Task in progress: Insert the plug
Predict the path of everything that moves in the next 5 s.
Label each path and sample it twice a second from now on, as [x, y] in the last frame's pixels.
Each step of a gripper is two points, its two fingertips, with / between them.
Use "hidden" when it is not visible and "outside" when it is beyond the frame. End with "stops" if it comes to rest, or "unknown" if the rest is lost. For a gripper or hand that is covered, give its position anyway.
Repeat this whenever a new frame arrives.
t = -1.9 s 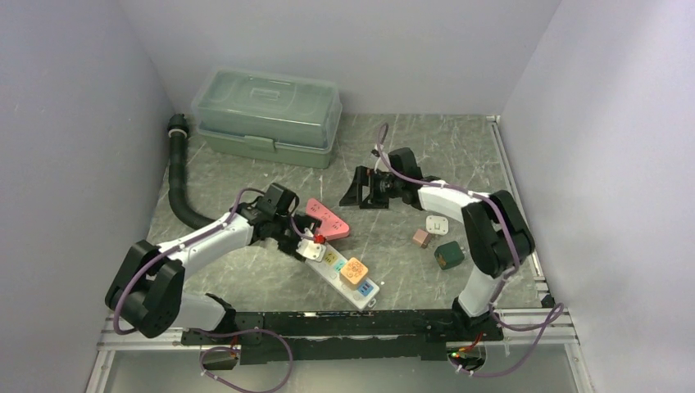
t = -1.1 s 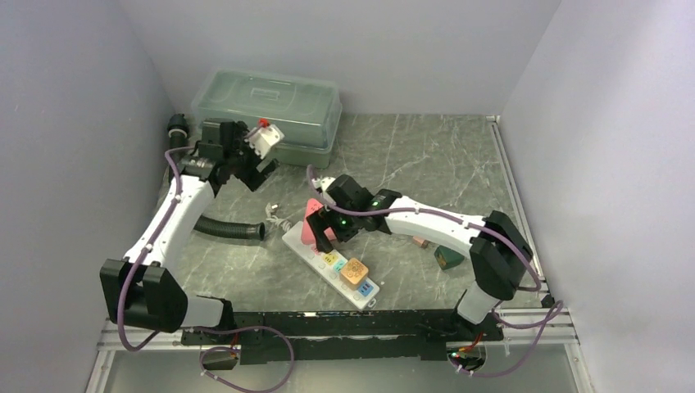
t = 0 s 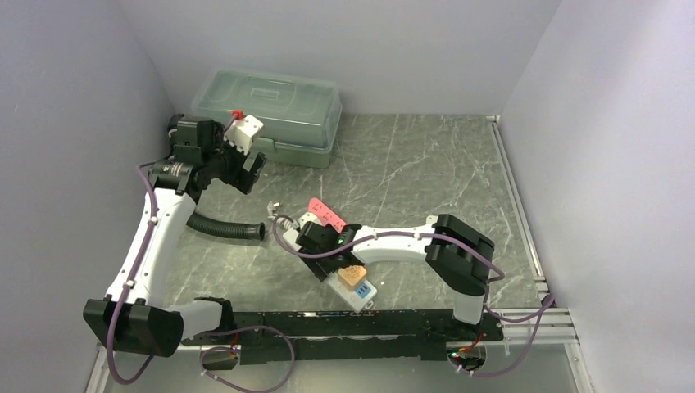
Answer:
white power strip: [329, 266] [372, 251] [357, 240] [335, 229] [326, 224] [325, 224] [325, 227] [328, 233] stops
orange cube adapter: [352, 275] [383, 268] [359, 257] [330, 244] [318, 238] [318, 238] hidden hidden [304, 239] stops
pink triangular adapter: [325, 220] [389, 213] [382, 209] [366, 203] [358, 201] [360, 202] [365, 212] [369, 236] stops
robot's left gripper: [231, 157]/[258, 177] [232, 157]/[259, 178] [234, 162]/[260, 185] [246, 172]/[269, 193] [303, 215]/[318, 238] [312, 223]/[326, 247] [304, 228]/[316, 254] [303, 226]/[313, 253] [304, 202]/[317, 231] [296, 193]/[311, 220] [290, 191]/[305, 218]
robot's right gripper: [322, 270]/[338, 255] [359, 249]/[384, 248] [326, 220]/[355, 229] [318, 193]/[349, 204] [349, 150]/[377, 157] [344, 154]/[369, 157] [371, 174]/[389, 177] [390, 196]/[417, 203] [419, 187]/[448, 202] [433, 246]/[460, 266] [434, 245]/[459, 265]

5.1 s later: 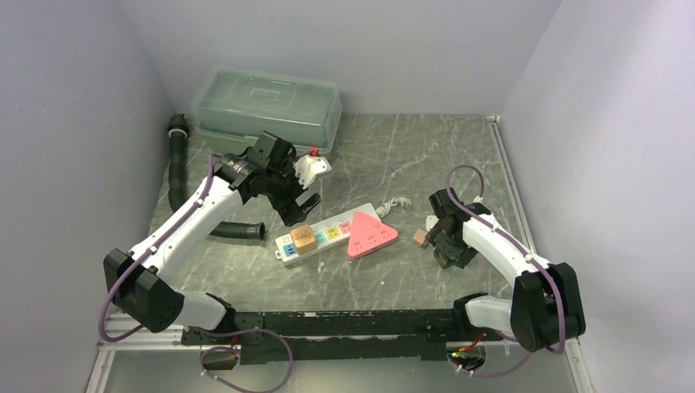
dark green cube adapter: [447, 255] [443, 233] [393, 222] [331, 215] [300, 222] [301, 226] [312, 226] [319, 223] [321, 217] [344, 208] [345, 215]
robot's left gripper: [289, 192]/[305, 219] [292, 190]/[305, 219] [303, 178]/[305, 217] [296, 193]/[295, 231] [306, 201]/[299, 235] [305, 211]/[299, 234] [311, 219]/[312, 242] [319, 215]/[319, 236] [318, 205]/[321, 234] [268, 175]/[290, 191] [253, 188]/[278, 201]
robot's right gripper: [438, 245]/[459, 263] [437, 230]/[455, 242] [353, 203]/[370, 200] [322, 216]/[330, 205] [304, 228]/[310, 216] [301, 232]/[310, 213] [329, 225]/[336, 191] [324, 231]/[330, 203] [323, 222]/[329, 205] [339, 206]/[356, 199] [337, 214]/[355, 208]

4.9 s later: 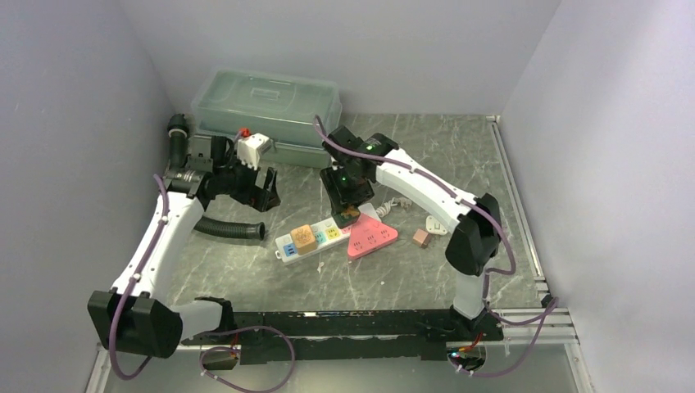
dark green cube adapter: [346, 215] [338, 216] [337, 220] [337, 223] [337, 224] [337, 226] [336, 226] [335, 226] [329, 203] [315, 184] [302, 185]
robot's left gripper: [255, 188]/[280, 201] [250, 191]/[276, 203] [249, 187]/[275, 199] [250, 189]/[276, 201] [250, 189]/[276, 201] [251, 189]/[276, 201] [252, 189]/[277, 201] [254, 188]/[278, 200] [275, 182]/[288, 206] [280, 174]/[290, 211] [292, 169]/[299, 207]
robot's right gripper: [337, 211]/[355, 205] [327, 213]/[345, 207] [327, 222]/[345, 216] [326, 223]/[344, 217] [326, 224]/[343, 218] [326, 224]/[344, 220] [325, 226]/[344, 221] [325, 225]/[343, 220] [321, 207]/[339, 204] [309, 178]/[325, 178] [297, 178]/[312, 180]

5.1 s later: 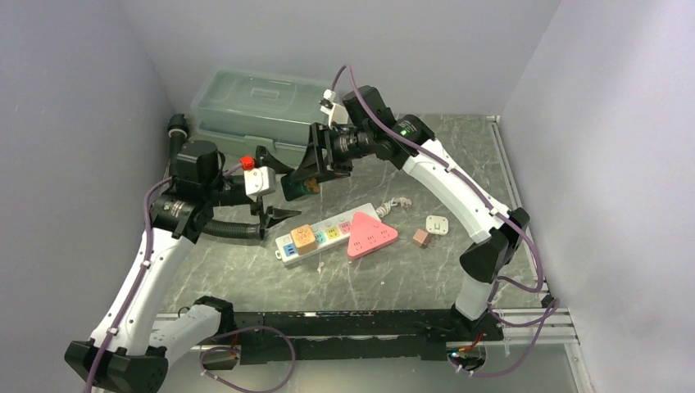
dark green cube adapter: [300, 186] [302, 188] [304, 186] [312, 193] [327, 208] [339, 223] [337, 230] stops
robot's left gripper: [296, 172]/[301, 211] [301, 175]/[307, 196] [301, 177]/[309, 197] [301, 176]/[309, 196] [296, 171]/[311, 202] [275, 195]/[296, 220] [269, 204]/[292, 224] [262, 209]/[288, 223] stops
robot's right gripper: [296, 178]/[312, 180] [297, 180]/[313, 181] [291, 188]/[317, 185] [291, 185]/[313, 183] [302, 194]/[321, 191] [332, 220]/[353, 215] [330, 229]/[350, 223] stops

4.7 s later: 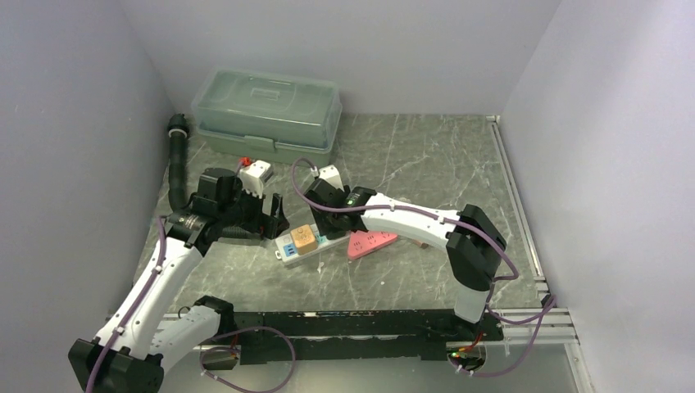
small pink plug: [421, 238] hidden hidden hidden hidden [421, 238] [421, 238] [421, 238] [419, 238] [420, 233] [374, 225]
robot's left gripper: [262, 212]/[288, 224] [263, 215]/[289, 226] [263, 215]/[289, 226] [263, 215]/[289, 226] [263, 213]/[289, 224] [261, 205]/[288, 217] [262, 195]/[288, 208] [261, 191]/[287, 206] [263, 195]/[287, 211] [275, 193]/[291, 220] [295, 181]/[298, 221]
robot's right gripper: [326, 226]/[345, 219] [326, 230]/[345, 223] [325, 230]/[344, 222] [325, 232]/[343, 224] [324, 231]/[343, 223] [317, 224]/[348, 212] [398, 211]/[429, 216] [414, 236]/[438, 242] [411, 233]/[429, 238] [415, 230]/[430, 234] [354, 191]/[365, 188]

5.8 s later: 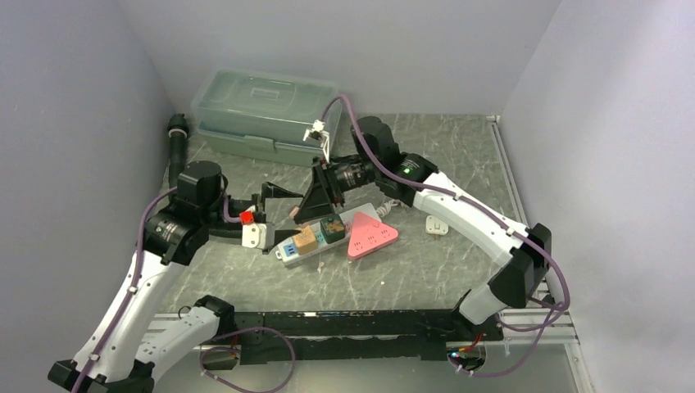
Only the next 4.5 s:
pink triangular adapter: [369, 236] [369, 236] [369, 236] [369, 236] [369, 236] [369, 236] [369, 236] [368, 239] [367, 245] [366, 251]
small pink plug: [296, 214] [297, 216] [302, 220] [308, 224] [307, 221] hidden hidden hidden hidden [390, 183]
robot's left gripper: [304, 197]/[301, 231] [298, 216]/[298, 219] [301, 216]/[301, 224] [305, 226]/[306, 233] [304, 225]/[305, 231] [302, 215]/[307, 246] [311, 219]/[317, 246] [330, 209]/[338, 234] [334, 225]/[337, 239] [334, 226]/[331, 242]
robot's right gripper: [295, 219]/[297, 212] [294, 221]/[297, 214] [298, 206]/[314, 189] [309, 217]/[321, 192] [304, 229]/[311, 212] [311, 218]/[315, 212] [383, 196]/[389, 192] [392, 187]/[399, 184] [398, 175]/[405, 173] [387, 187]/[393, 183]

